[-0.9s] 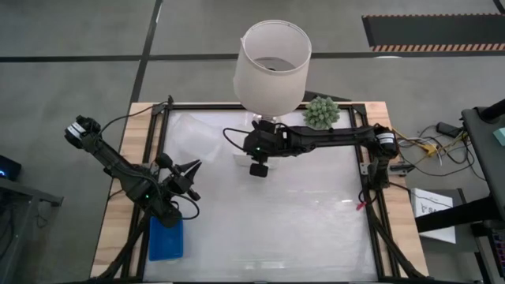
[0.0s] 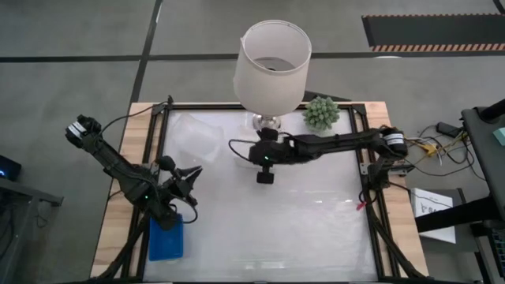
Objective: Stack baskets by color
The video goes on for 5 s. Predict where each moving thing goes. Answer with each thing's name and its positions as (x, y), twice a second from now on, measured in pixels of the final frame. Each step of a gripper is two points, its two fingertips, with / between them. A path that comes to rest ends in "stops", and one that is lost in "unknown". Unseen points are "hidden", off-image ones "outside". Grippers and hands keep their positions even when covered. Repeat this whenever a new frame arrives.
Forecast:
robot's left gripper: (201, 165)/(201, 166) (195, 196)/(195, 196) (181, 199)/(181, 199) (185, 179)/(185, 179) (188, 174)/(188, 174) (192, 178)/(192, 178) (195, 181)/(195, 181) stops
robot's right gripper: (253, 157)/(253, 157) (265, 168)/(265, 167) (291, 163)/(291, 163) (308, 151)/(308, 151) (313, 152)/(313, 152) (316, 152)/(316, 152) (314, 158)/(314, 158) stops

